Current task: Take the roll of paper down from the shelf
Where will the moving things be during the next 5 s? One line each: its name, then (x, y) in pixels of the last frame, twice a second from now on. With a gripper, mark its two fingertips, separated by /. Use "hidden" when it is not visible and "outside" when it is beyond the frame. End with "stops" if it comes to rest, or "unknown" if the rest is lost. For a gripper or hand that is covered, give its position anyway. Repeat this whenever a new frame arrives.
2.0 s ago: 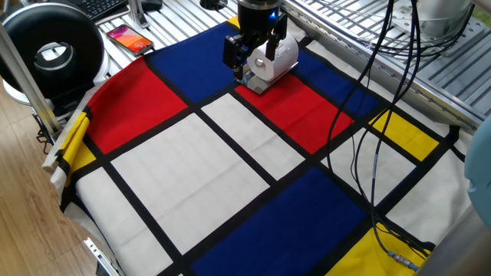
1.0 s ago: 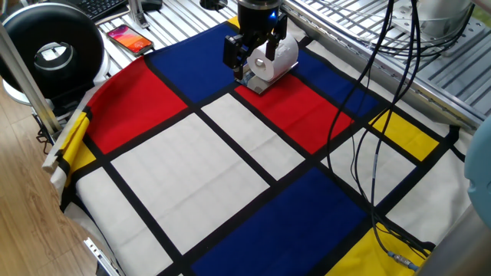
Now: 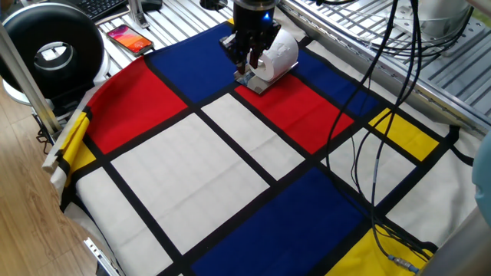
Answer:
gripper: (239, 73)/(253, 66) (237, 74)/(250, 67) (251, 76)/(265, 66) (262, 76)/(272, 68) (270, 73)/(280, 62) (292, 67)/(298, 52) (299, 63)/(303, 48) (302, 63)/(303, 48) (303, 63)/(301, 48) (300, 61)/(295, 45) (295, 62)/(290, 46)

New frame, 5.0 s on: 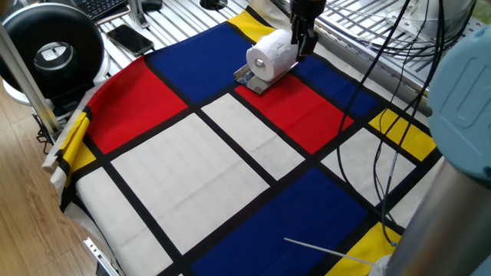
gripper: (296, 62)/(291, 46) (293, 63)/(289, 46) (292, 59)/(286, 42) (286, 56)/(277, 40) (279, 55)/(269, 38) (276, 54)/(266, 37) (276, 52)/(265, 36) stops

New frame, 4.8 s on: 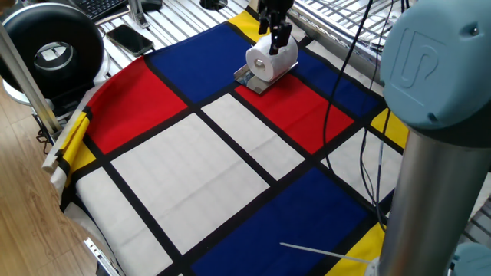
gripper: (271, 55)/(262, 37) (274, 50)/(263, 33) (277, 45)/(263, 28) (277, 43)/(263, 25) (282, 43)/(265, 25) (288, 48)/(269, 31) (288, 46)/(269, 29) (291, 45)/(270, 30) (288, 48)/(266, 33) stops

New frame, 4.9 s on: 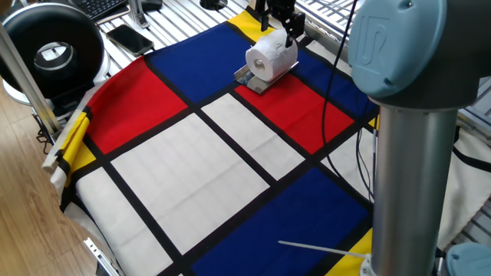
gripper: (286, 47)/(264, 33) (283, 50)/(261, 36) (281, 53)/(259, 39) (283, 53)/(260, 39) (281, 55)/(258, 41) (282, 56)/(260, 43) (282, 56)/(260, 42) (282, 57)/(260, 44) (271, 57)/(269, 55) stops

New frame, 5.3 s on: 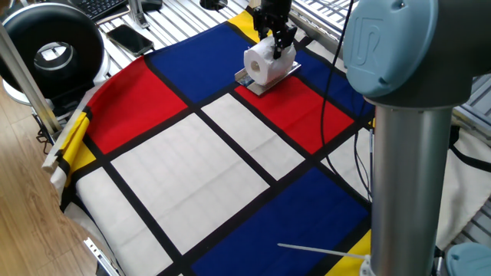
white paper roll: (270, 60) (266, 60) (265, 60) (265, 60) (263, 60) (252, 61) (244, 61) (245, 61) (245, 61) (230, 67) (236, 63)
gripper: (269, 55)/(268, 55) (266, 55)/(265, 54) (265, 53)/(265, 53) (265, 51)/(265, 50) (263, 52)/(262, 52) (252, 56)/(252, 56) (244, 57)/(243, 57) (244, 56)/(244, 56) (237, 62)/(237, 61) (228, 64)/(228, 63) (236, 58)/(236, 57)

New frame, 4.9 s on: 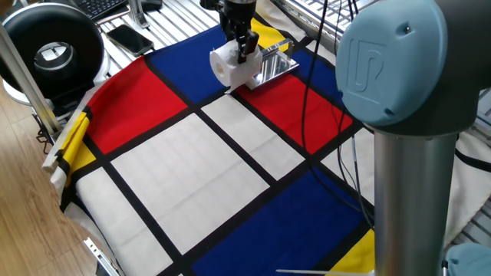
white paper roll: (236, 63) (236, 63) (235, 64) (233, 65) (232, 65) (222, 71) (219, 73) (219, 73) (219, 73) (219, 73) (207, 89)
gripper: (236, 58)/(235, 58) (237, 56)/(237, 55) (237, 56)/(237, 56) (230, 62)/(230, 62) (219, 68)/(219, 68) (219, 69)/(219, 69) (210, 78)/(208, 75) (207, 88)/(195, 69) (210, 89)/(198, 71) (215, 88)/(201, 71) (217, 88)/(200, 68)

